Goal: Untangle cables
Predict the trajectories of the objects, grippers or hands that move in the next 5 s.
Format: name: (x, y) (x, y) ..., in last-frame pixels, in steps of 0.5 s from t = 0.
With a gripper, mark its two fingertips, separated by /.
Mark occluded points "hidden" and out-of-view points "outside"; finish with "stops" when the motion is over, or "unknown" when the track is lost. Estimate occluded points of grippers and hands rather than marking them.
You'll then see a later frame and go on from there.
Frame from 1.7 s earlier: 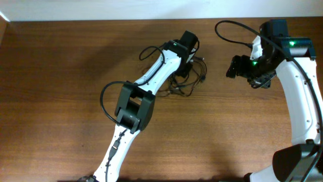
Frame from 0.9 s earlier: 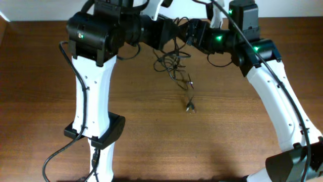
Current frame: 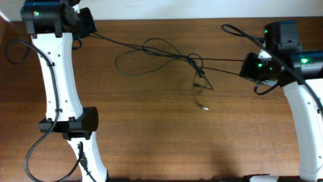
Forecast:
black USB cable: (199, 67) (234, 85) (220, 74) (226, 52) (209, 45) (186, 42) (163, 38) (81, 67) (30, 117) (18, 141) (18, 145)
thicker black cable: (164, 63) (164, 93) (165, 98) (170, 95) stops
thin black cable: (149, 53) (116, 70) (129, 72) (138, 74) (137, 75) (135, 76) (132, 77) stops
robot's left gripper: (84, 31)/(84, 31) (33, 35)/(33, 35) (99, 1)/(99, 1) (112, 37)/(112, 37) (120, 33)/(139, 35) (180, 44)/(187, 54) (155, 13)/(155, 13) outside outside outside (135, 55)/(157, 53)
robot's right gripper: (248, 72)/(248, 72) (289, 79)/(289, 79) (222, 65)/(223, 65) (290, 29)/(290, 29) (196, 49)/(196, 49) (195, 50)/(195, 50) (184, 50)/(209, 51) (186, 55)/(213, 55) (187, 56)/(213, 55) (188, 56)/(215, 54) (228, 44)/(255, 49)

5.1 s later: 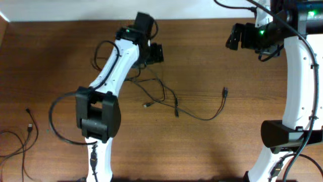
thicker black cable: (171, 95) (176, 90) (172, 71) (156, 56) (109, 46) hidden hidden (30, 100) (26, 101) stops
thin black cable: (131, 77) (139, 73) (167, 72) (160, 81) (157, 88) stops
robot's left gripper: (141, 61)/(160, 58) (152, 58)/(152, 58) (159, 30)/(159, 30) (162, 13)/(162, 13) outside outside outside (7, 99)/(23, 78) (104, 55)/(130, 50) (141, 109)/(156, 108) (146, 76)/(162, 75)
robot's right gripper: (228, 44)/(255, 49) (228, 44)/(255, 50) (189, 52)/(212, 51) (167, 46)/(184, 51) (166, 58)/(182, 65) (177, 62)/(194, 68) (178, 64)/(196, 69) (178, 65)/(196, 70) (230, 40)/(252, 47) (242, 39)/(264, 48) (241, 39)/(263, 48)

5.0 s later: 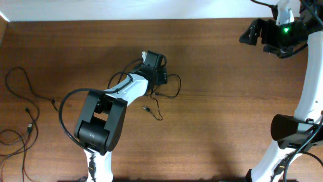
thin black cable: (158, 89) (60, 89) (11, 90) (28, 88) (40, 87) stops
robot's left gripper: (147, 77)/(163, 75) (134, 39)/(134, 39) (27, 73)/(46, 58) (2, 25)/(32, 9) (13, 36)/(42, 20) (13, 36)/(42, 20) (13, 36)/(42, 20) (13, 36)/(42, 20) (73, 85)/(102, 76) (85, 100)/(112, 100) (93, 109)/(120, 113)
robot's right gripper: (241, 39)/(263, 48) (241, 39)/(263, 48) (224, 53)/(245, 61) (228, 52)/(248, 58) (259, 72)/(294, 72) (243, 96)/(277, 88) (221, 114)/(247, 107) stops

